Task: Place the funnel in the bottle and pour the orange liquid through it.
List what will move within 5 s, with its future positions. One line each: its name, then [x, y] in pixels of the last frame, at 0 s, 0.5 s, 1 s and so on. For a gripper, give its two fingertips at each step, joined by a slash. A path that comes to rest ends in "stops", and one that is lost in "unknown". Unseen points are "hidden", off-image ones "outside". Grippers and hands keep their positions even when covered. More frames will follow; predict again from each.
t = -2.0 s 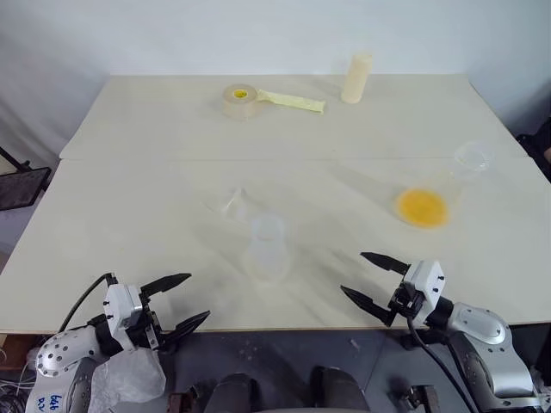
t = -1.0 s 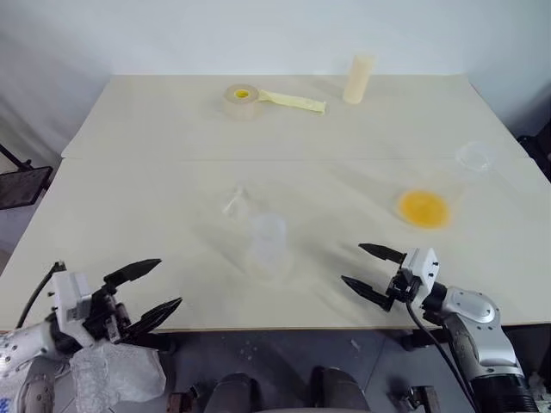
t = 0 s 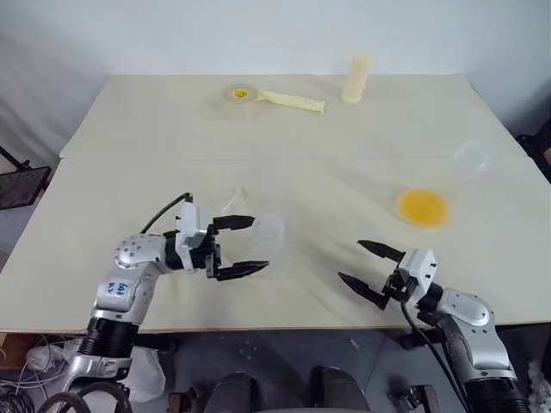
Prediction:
small translucent plastic flask: [268, 250] [275, 240] [297, 213] [315, 195] stops
clear funnel: [230, 205] [232, 199] [234, 191] hidden hidden [235, 169] [235, 168] [235, 167] [232, 165] stops
left gripper: [255, 219]/[269, 262] [273, 211]/[283, 244] [300, 188]/[307, 211] [311, 173]/[321, 195] [293, 180]/[306, 206] [275, 188]/[291, 217] [217, 189]/[238, 214] [159, 185]/[185, 206] [175, 163]/[201, 183] [194, 153]/[221, 169] [205, 157]/[234, 170]
right gripper: [337, 273]/[357, 241] [337, 271]/[357, 240] [344, 268]/[366, 237] [354, 262]/[378, 232] [354, 261]/[379, 231] [354, 260]/[380, 229] [355, 257]/[379, 226] [355, 255]/[378, 224] [363, 263]/[390, 234] [374, 266]/[407, 238] [375, 268]/[410, 241]

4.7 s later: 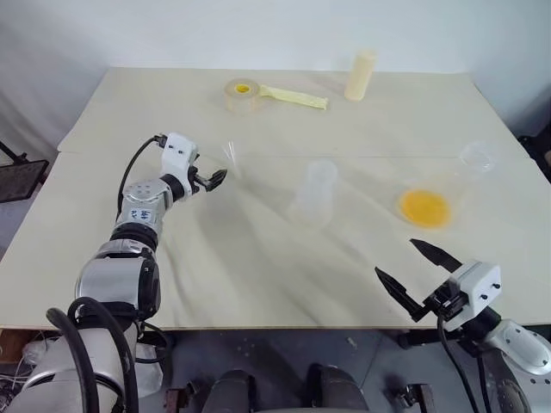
clear funnel: [231, 164] [232, 164] [232, 164] [232, 165] [231, 166] [227, 181] [228, 209] [225, 219] [214, 225] [199, 230] [188, 239]
left gripper: [200, 155]/[227, 169] [209, 159]/[238, 171] [219, 163]/[249, 172] [227, 163]/[250, 170] [230, 168]/[239, 172] [229, 188]/[234, 191] [225, 221]/[233, 227] [214, 216]/[231, 233] [205, 205]/[223, 229] [197, 208]/[209, 235] [188, 231]/[195, 247]
right gripper: [375, 267]/[410, 239] [375, 269]/[410, 242] [375, 271]/[411, 244] [376, 270]/[412, 243] [377, 266]/[412, 239] [373, 264]/[406, 237] [371, 263]/[401, 234] [367, 262]/[398, 233] [366, 261]/[397, 233] [368, 263]/[398, 235] [370, 267]/[401, 240]

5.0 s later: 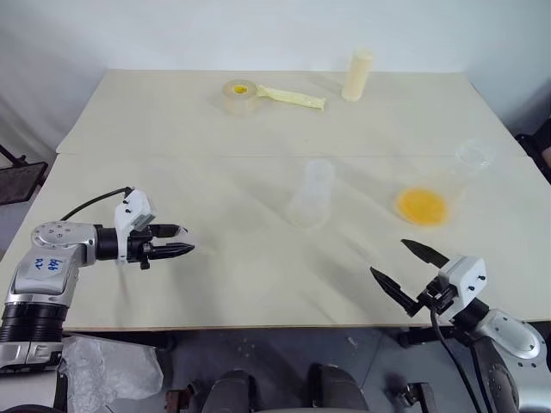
clear funnel: [188, 239] [186, 242] [185, 245] [188, 252] [195, 257] [196, 255] [204, 230] [235, 178] [285, 146] [306, 151] [315, 157]
left gripper: [188, 231]/[195, 247] [179, 223]/[190, 246] [170, 215]/[185, 245] [163, 239]/[179, 267] [187, 251]/[204, 276] [198, 254]/[207, 269] [201, 236]/[204, 239] [226, 182]/[229, 186] [271, 147]/[273, 151] [288, 151]/[290, 157] [300, 154]/[297, 165]
right gripper: [370, 267]/[401, 240] [369, 264]/[400, 236] [367, 261]/[398, 233] [365, 261]/[395, 232] [364, 260]/[394, 230] [365, 262]/[394, 233] [365, 260]/[394, 230] [362, 245]/[393, 214] [357, 226]/[391, 192] [355, 219]/[392, 182] [351, 221]/[387, 186]

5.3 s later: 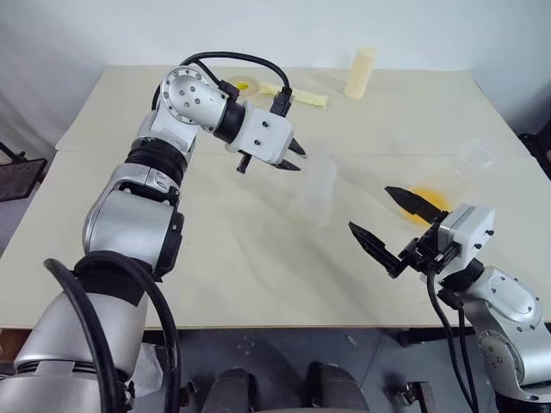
large clear conical flask: [443, 187] [443, 187] [444, 187] [444, 187] [442, 186] [442, 186] [438, 183] [433, 174] [412, 148] [390, 121] [383, 103]
left gripper: [307, 156]/[301, 169] [325, 128]/[305, 176] [260, 115]/[265, 163] [226, 185]/[234, 220] [234, 192]/[239, 228] [239, 189]/[244, 225] [239, 188]/[246, 224] [241, 187]/[248, 224] [247, 181]/[254, 219] [254, 176]/[261, 214] [256, 169]/[263, 207]
right gripper: [349, 222]/[385, 188] [350, 219]/[386, 185] [373, 220]/[413, 193] [416, 210]/[463, 196] [454, 222]/[508, 218] [453, 181]/[504, 177] [440, 158]/[491, 157] [437, 148]/[473, 156] [402, 125]/[417, 146] [368, 103]/[361, 136] [347, 99]/[339, 139]

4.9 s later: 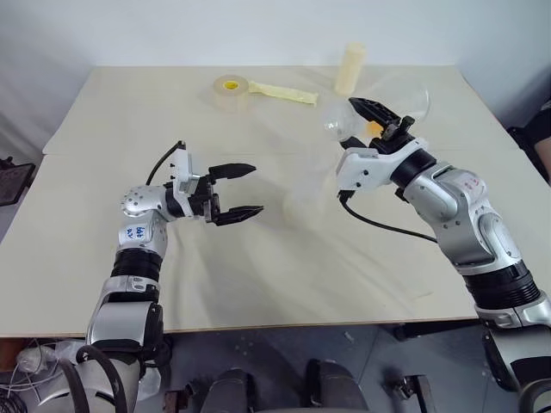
large clear conical flask: [382, 105] [385, 94] [381, 89] [382, 82] [384, 76] [382, 72] [380, 69] [378, 66] [399, 98] [416, 129] [420, 151]
left gripper: [257, 169]/[263, 207] [256, 169]/[263, 206] [256, 170]/[262, 208] [256, 171]/[262, 209] [256, 171]/[262, 209] [256, 171]/[262, 209] [256, 171]/[262, 209] [255, 170]/[262, 208] [251, 167]/[260, 202] [248, 168]/[257, 201] [246, 173]/[255, 205]
right gripper: [349, 98]/[338, 139] [341, 102]/[339, 143] [331, 108]/[337, 146] [333, 105]/[340, 143] [334, 102]/[343, 140] [332, 103]/[342, 140] [329, 104]/[342, 139] [328, 105]/[341, 139] [367, 95]/[401, 75] [408, 89]/[452, 69] [418, 88]/[467, 68]

